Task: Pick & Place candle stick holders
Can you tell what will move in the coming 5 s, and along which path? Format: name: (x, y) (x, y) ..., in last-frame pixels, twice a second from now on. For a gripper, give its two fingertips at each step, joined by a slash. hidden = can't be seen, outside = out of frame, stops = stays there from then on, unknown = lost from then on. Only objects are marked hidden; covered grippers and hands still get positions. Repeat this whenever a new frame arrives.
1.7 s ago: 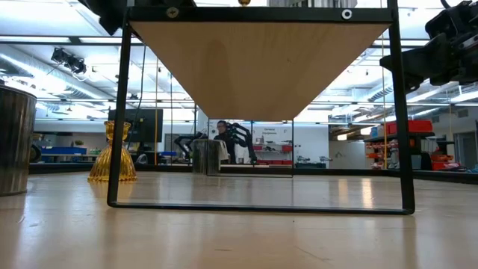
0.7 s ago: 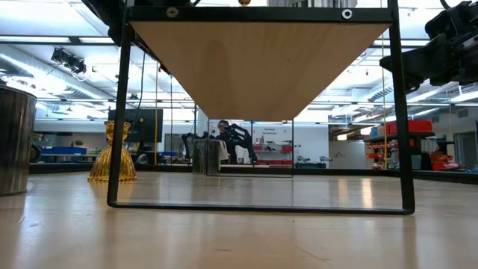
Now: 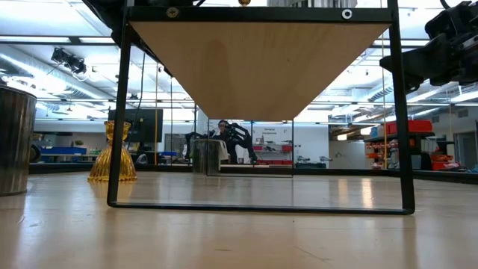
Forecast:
robot's left gripper: (224, 82)/(224, 82) (227, 87)/(227, 87) (232, 83)/(232, 83) (232, 87)/(232, 86) (232, 86)/(232, 86) (237, 84)/(237, 83) (239, 82)/(239, 82) (239, 81)/(239, 80) (238, 80)/(238, 80) (239, 74)/(239, 74) (236, 78)/(236, 78)

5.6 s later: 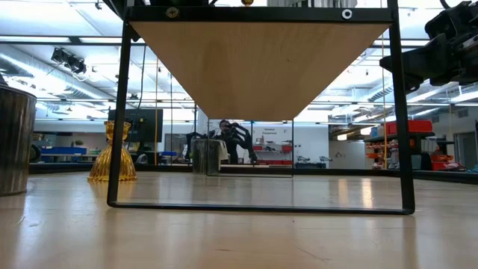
robot's left gripper: (239, 84)/(239, 84) (242, 81)/(242, 81) (243, 80)/(243, 80) (243, 80)/(243, 80) (243, 79)/(243, 79) (242, 81)/(242, 81) (242, 76)/(242, 76) (244, 72)/(244, 72) (247, 68)/(247, 68) (245, 71)/(245, 71) (249, 68)/(249, 68)

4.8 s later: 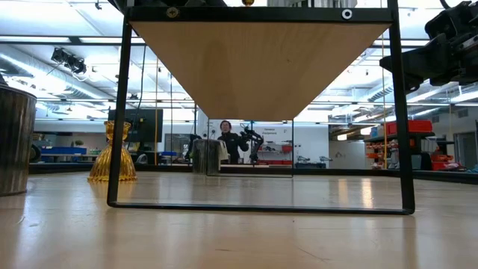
robot's left gripper: (247, 70)/(247, 70) (250, 66)/(250, 66) (248, 69)/(248, 69) (251, 82)/(251, 82) (250, 83)/(250, 83) (241, 71)/(241, 71) (244, 59)/(244, 59) (248, 50)/(248, 46) (250, 46)/(251, 35) (254, 41)/(255, 26) (260, 41)/(260, 26)

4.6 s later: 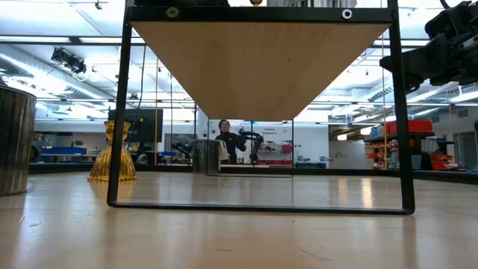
robot's left gripper: (255, 42)/(255, 28) (261, 40)/(261, 26) (265, 39)/(265, 23) (270, 45)/(271, 29) (274, 55)/(276, 40) (275, 53)/(276, 41) (275, 50)/(276, 43) (275, 49)/(275, 45) (275, 49)/(275, 45) (270, 46)/(270, 43) (262, 35)/(262, 32)

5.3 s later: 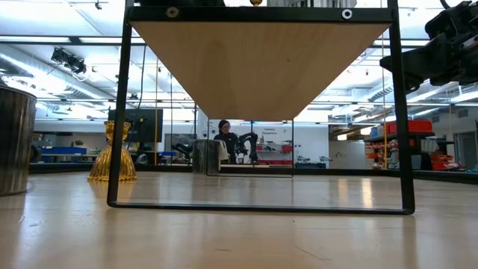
robot's left gripper: (253, 34)/(253, 32) (236, 35)/(236, 33) (232, 22)/(231, 19) (233, 18)/(232, 15) (233, 12)/(232, 8) (230, 2)/outside outside (220, 3)/outside outside (220, 7)/(219, 3) (225, 18)/(224, 14)

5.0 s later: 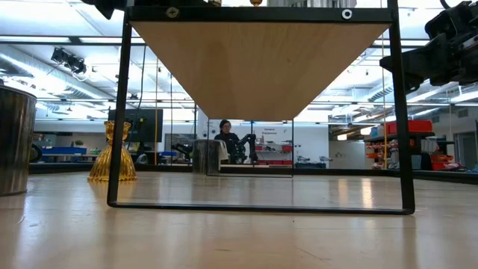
robot's left gripper: (225, 18)/(224, 14) (228, 21)/(227, 18) (229, 18)/(229, 15) (229, 18)/(229, 15) (232, 25)/(231, 22) (235, 28)/(234, 25) (234, 29)/(234, 26) (233, 37)/(231, 31) (234, 40)/(232, 29) (229, 49)/(226, 38) (219, 58)/(216, 48)

